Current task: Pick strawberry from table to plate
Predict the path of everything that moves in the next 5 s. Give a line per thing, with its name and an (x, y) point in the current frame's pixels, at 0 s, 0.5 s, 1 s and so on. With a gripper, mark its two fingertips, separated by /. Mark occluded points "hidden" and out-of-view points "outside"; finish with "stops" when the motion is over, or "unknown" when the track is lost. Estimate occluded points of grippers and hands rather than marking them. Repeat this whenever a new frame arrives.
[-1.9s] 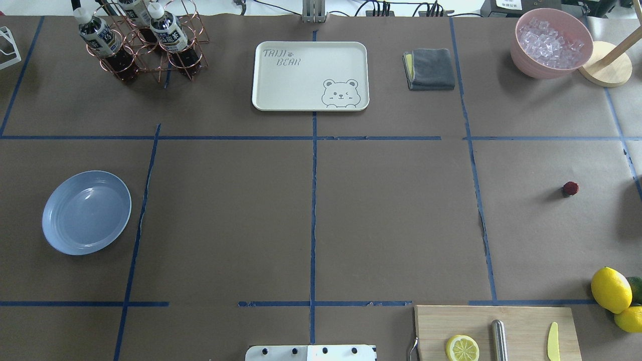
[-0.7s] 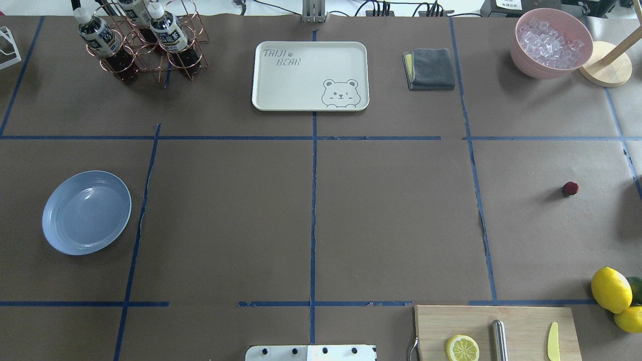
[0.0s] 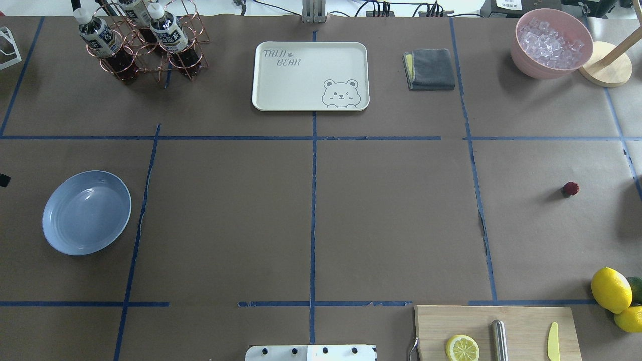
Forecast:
blue plate: (86, 213) (86, 213) (91, 209) (100, 204) (152, 182) (256, 189) (314, 212) (321, 220) stops
robot's left gripper: outside/(4, 181) (19, 195)/(45, 201) (41, 201)/(58, 206) (56, 201)/(57, 201) (105, 175)/(107, 175) (230, 192)/(231, 192) (274, 220)/(276, 220) (279, 225)/(282, 225) (269, 222)/(293, 218) (269, 219)/(295, 213) (268, 216)/(295, 210)
robot's right gripper: outside outside outside outside outside outside outside outside outside (586, 186)/(620, 181) (562, 185)/(594, 181)

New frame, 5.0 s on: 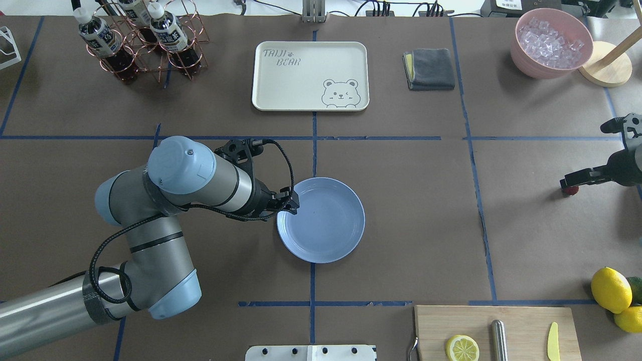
red strawberry: (570, 189) (570, 189) (567, 188) (558, 187) (458, 193) (351, 212) (319, 213) stops
robot's left gripper: (268, 216)/(295, 210) (267, 216)/(294, 210) (267, 216)/(294, 210) (268, 216)/(295, 210) (264, 214)/(292, 207) (217, 207)/(246, 200) (196, 194)/(226, 185) (194, 193)/(226, 183) (194, 194)/(227, 183) (189, 195)/(221, 186) (136, 192)/(168, 195)
robot's right gripper: (562, 185)/(594, 181) (556, 187)/(587, 183) (560, 189)/(578, 187) (547, 187)/(558, 186) (450, 192)/(460, 194) (340, 212)/(352, 215) (305, 211)/(317, 216) (310, 209)/(322, 213) (312, 210)/(328, 215) (311, 207)/(347, 219) (396, 176)/(435, 190)

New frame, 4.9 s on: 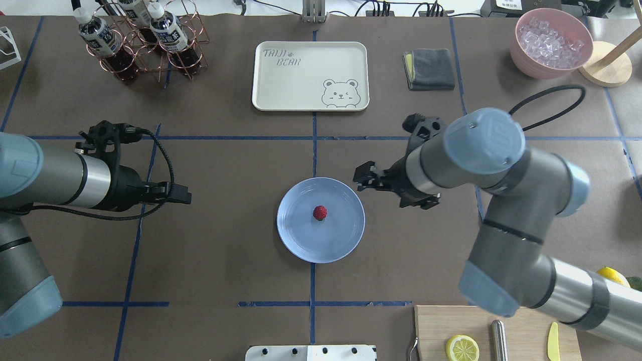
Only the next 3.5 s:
robot's left gripper: (157, 198)/(189, 197) (59, 163)/(90, 176) outside outside outside outside stops
robot's right gripper: (362, 187)/(400, 202) (495, 152)/(534, 160) (619, 144)/outside outside outside stops

